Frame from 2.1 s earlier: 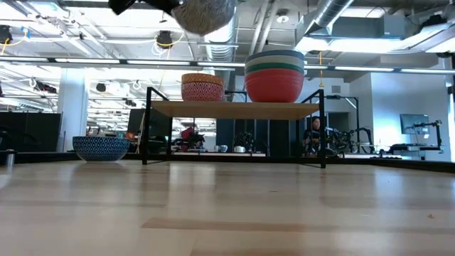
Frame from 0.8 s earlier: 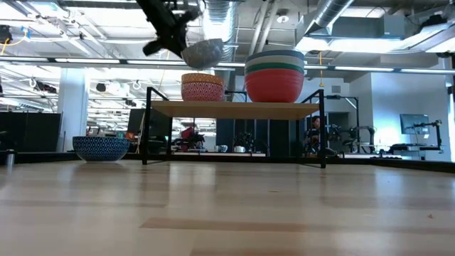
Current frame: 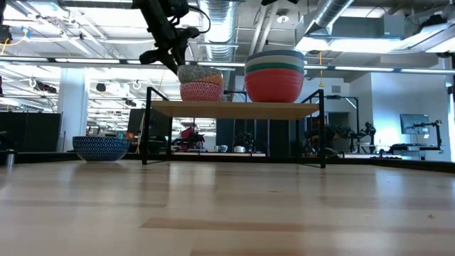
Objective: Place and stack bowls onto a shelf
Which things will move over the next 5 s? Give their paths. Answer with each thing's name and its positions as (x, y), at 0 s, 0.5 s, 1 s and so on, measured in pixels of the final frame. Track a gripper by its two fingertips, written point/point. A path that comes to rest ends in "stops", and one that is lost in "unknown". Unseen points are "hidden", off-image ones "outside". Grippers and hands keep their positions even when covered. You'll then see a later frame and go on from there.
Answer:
blue patterned bowl: (101, 149) (101, 149) (101, 149) (101, 149) (101, 149) (101, 149) (101, 149) (111, 146) stops
robot's left gripper: (181, 71)/(185, 69) (183, 53)/(191, 48) (183, 37)/(191, 33) (141, 6)/(150, 1) (98, 66)/(106, 65) (85, 110)/(87, 112) (88, 130)/(91, 132) (95, 130)/(98, 134) (112, 122)/(115, 126) (122, 127)/(125, 131) (126, 124)/(129, 131)
robot's right gripper: outside/(263, 5) outside/(260, 4) outside/(247, 13) outside/(234, 3) outside/(225, 9) outside/(213, 16) (205, 3)/(211, 22) (209, 3)/(216, 23) (214, 12)/(219, 29) (221, 21)/(226, 37) (222, 26)/(227, 40)

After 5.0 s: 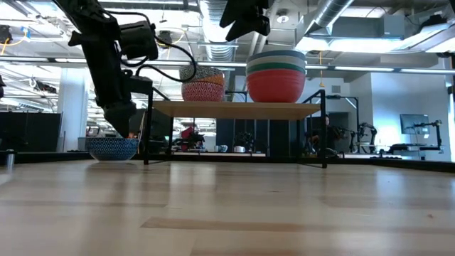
blue patterned bowl: (112, 149) (112, 149) (110, 149) (98, 148) (95, 143) (123, 137) (147, 135) (152, 146) (165, 147) (182, 134) (194, 109)
robot's left gripper: (126, 124)/(129, 131) (121, 131)/(123, 136) (106, 143)/(108, 147) (105, 146)/(105, 146) (109, 133)/(109, 133) (98, 113)/(98, 113) (113, 139)/(112, 139) (127, 142)/(120, 144) (153, 96)/(127, 101) (139, 65)/(153, 58) (146, 66)/(160, 60)
robot's right gripper: (222, 26)/(227, 40) (222, 24)/(227, 38) (224, 26)/(229, 39) (228, 29)/(232, 41) (253, 49)/(254, 61) (229, 70)/(234, 84) (202, 109)/(205, 121) (192, 112)/(196, 125) (187, 142)/(192, 153) (190, 153)/(191, 154) (199, 86)/(200, 87)

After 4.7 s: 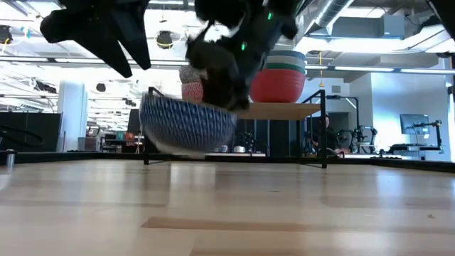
blue patterned bowl: (188, 127) (199, 97) (208, 71) (211, 45) (216, 36) (198, 53) (202, 59) (206, 66) (209, 70) stops
robot's left gripper: (137, 68)/(152, 60) (153, 70)/(167, 64) (173, 70)/(180, 66) (163, 26)/(178, 17) (158, 36)/(175, 29) (150, 56)/(166, 53) (148, 58)/(163, 56) (152, 61)/(167, 58) (146, 39)/(160, 34) outside outside
robot's right gripper: (195, 131)/(196, 132) (203, 78)/(204, 79) (208, 65)/(209, 66) (211, 41)/(212, 42) (223, 35)/(224, 36) (206, 53)/(207, 54) (209, 68)/(211, 68) (214, 71)/(216, 72) (215, 59)/(221, 63) (226, 2)/(228, 11) outside

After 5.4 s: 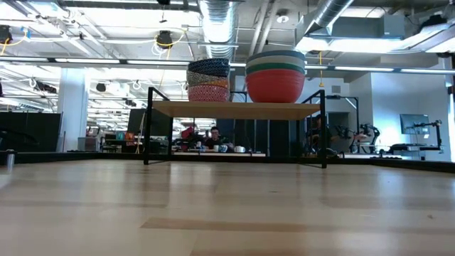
robot's left gripper: outside outside (142, 19)/(142, 19) (125, 36)/(125, 36) (120, 43)/(120, 43) (119, 60)/(119, 60) (115, 60)/(115, 60) (111, 57)/(111, 57) (114, 60)/(114, 60) stops
robot's right gripper: outside outside (353, 3)/(353, 3) (359, 25)/(359, 25) (364, 35)/(364, 36) (365, 47)/(365, 48) (369, 58)/(369, 58) (373, 58)/(371, 59) stops

